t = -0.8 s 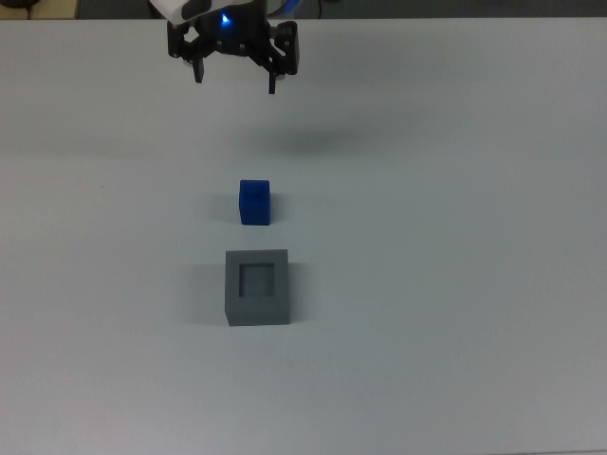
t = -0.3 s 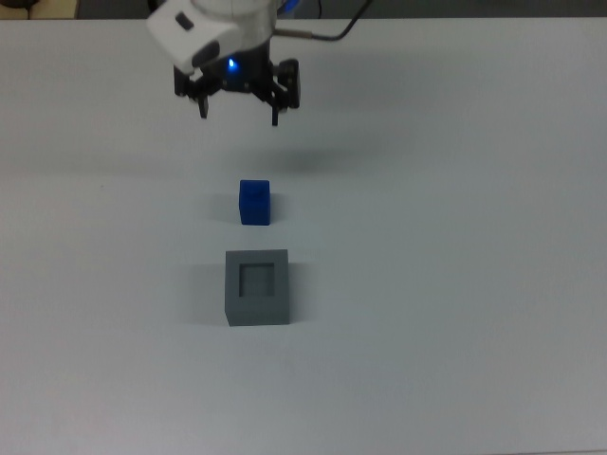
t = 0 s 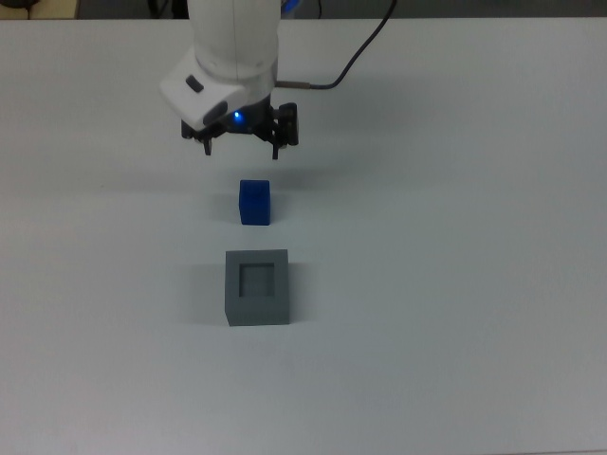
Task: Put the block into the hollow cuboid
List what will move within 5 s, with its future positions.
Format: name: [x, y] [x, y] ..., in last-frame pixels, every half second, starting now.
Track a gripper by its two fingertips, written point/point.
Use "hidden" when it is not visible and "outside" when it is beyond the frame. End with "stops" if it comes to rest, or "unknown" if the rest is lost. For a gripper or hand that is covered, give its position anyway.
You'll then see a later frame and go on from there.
blue block: [255, 202] [255, 202] [253, 204] [247, 205] [237, 207] [231, 230] [247, 254] [252, 266] [258, 270] [262, 271] [263, 271]
gripper: [214, 150]/[275, 154] [222, 176]/[278, 174] [230, 190]/[273, 188] [236, 198]/[266, 197] [220, 186]/[255, 186] [215, 214]/[250, 214] [229, 235]/[264, 235] [235, 251]/[269, 250] [249, 251]/[283, 249] [232, 236]/[294, 234] [226, 176]/[291, 179]

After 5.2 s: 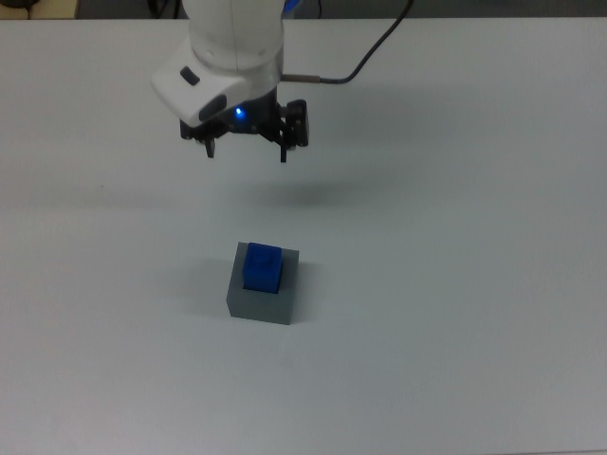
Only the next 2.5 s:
gripper: [216, 154]/[282, 158] [198, 110]/[266, 116] [195, 106]/[263, 112] [194, 100]/[263, 106] [189, 99]/[257, 106] [188, 99]/[256, 106]

